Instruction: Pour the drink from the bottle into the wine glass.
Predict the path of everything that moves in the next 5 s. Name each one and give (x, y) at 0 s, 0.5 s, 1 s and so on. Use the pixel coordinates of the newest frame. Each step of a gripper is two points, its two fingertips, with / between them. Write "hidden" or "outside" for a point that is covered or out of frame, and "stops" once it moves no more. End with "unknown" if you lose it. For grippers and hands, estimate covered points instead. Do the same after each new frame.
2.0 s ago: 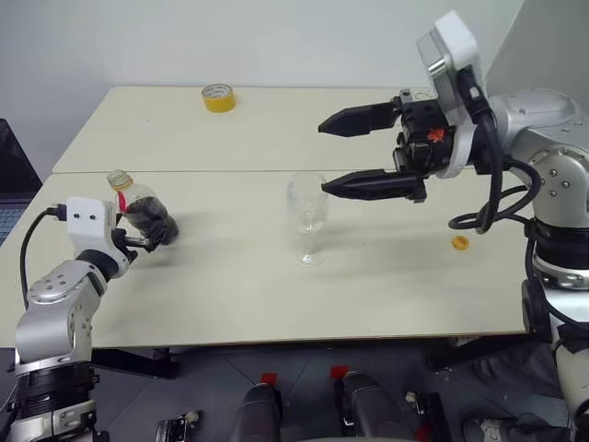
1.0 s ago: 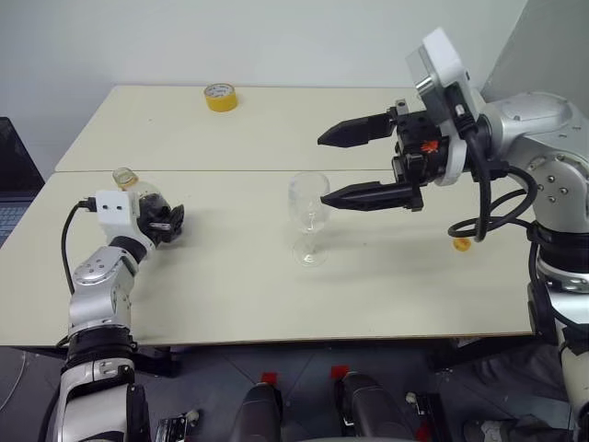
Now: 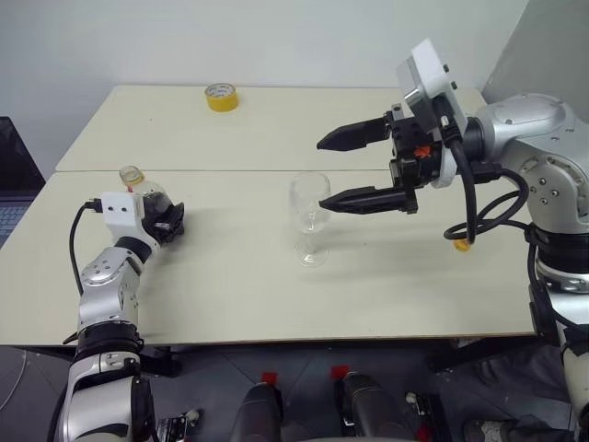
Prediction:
plastic cola bottle: (153, 205) (155, 205) (155, 205) (157, 204) (172, 181) (202, 126) (249, 142) (267, 141) (276, 148) stops
left gripper: (143, 200)/(182, 203) (145, 200)/(184, 203) (145, 200)/(184, 203) (148, 198)/(184, 202) (161, 178)/(196, 185) (187, 129)/(223, 143) (234, 132)/(263, 157) (248, 126)/(273, 159) (266, 130)/(270, 165) (281, 134)/(268, 168) (286, 130)/(267, 163)
right gripper: (317, 146)/(318, 203) (318, 146)/(319, 203) (320, 144)/(321, 201) (321, 144)/(321, 201) (341, 141)/(336, 194) (389, 130)/(373, 176) (395, 143)/(374, 188) (386, 153)/(364, 197) (379, 163)/(358, 207) stops

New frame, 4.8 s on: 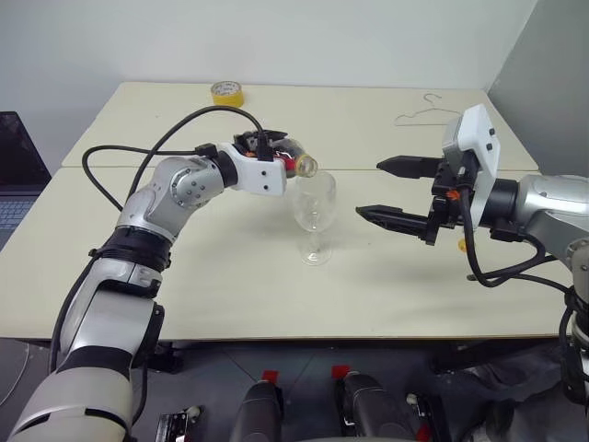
plastic cola bottle: (275, 152) (273, 146) (272, 142) (270, 142) (270, 140) (269, 139) (269, 135) (271, 123) (222, 118) (171, 168) (151, 199)
left gripper: (286, 134)/(268, 167) (286, 124)/(267, 158) (287, 118)/(266, 153) (284, 118)/(263, 153) (286, 117)/(263, 152) (286, 115)/(263, 150) (283, 110)/(265, 146) (268, 101)/(272, 138) (207, 118)/(242, 132) (156, 171)/(196, 174) (137, 199)/(177, 200)
right gripper: (376, 166)/(355, 209) (376, 167)/(355, 210) (375, 168)/(355, 211) (375, 168)/(355, 211) (374, 169)/(355, 212) (373, 171)/(353, 213) (371, 172)/(351, 215) (369, 173)/(350, 216) (366, 175)/(348, 218) (359, 161)/(342, 205) (347, 159)/(332, 204)

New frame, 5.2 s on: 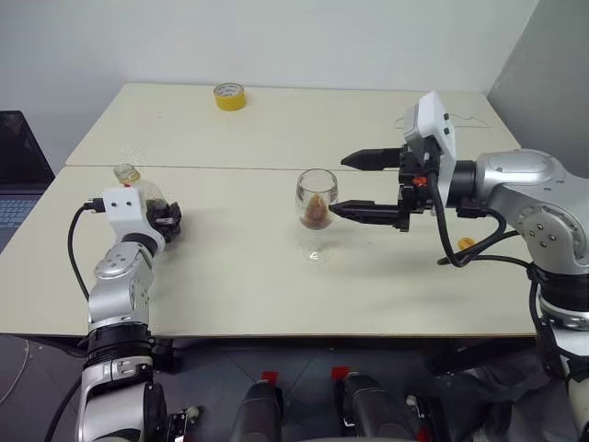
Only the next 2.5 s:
left gripper: (137, 203)/(177, 203) (130, 203)/(174, 202) (115, 190)/(164, 189) (105, 177)/(160, 175) (88, 130)/(142, 143) (109, 122)/(154, 150)
right gripper: (341, 162)/(328, 207) (339, 164)/(327, 210) (336, 163)/(326, 209) (335, 161)/(325, 207) (360, 149)/(347, 193) (396, 152)/(381, 191)

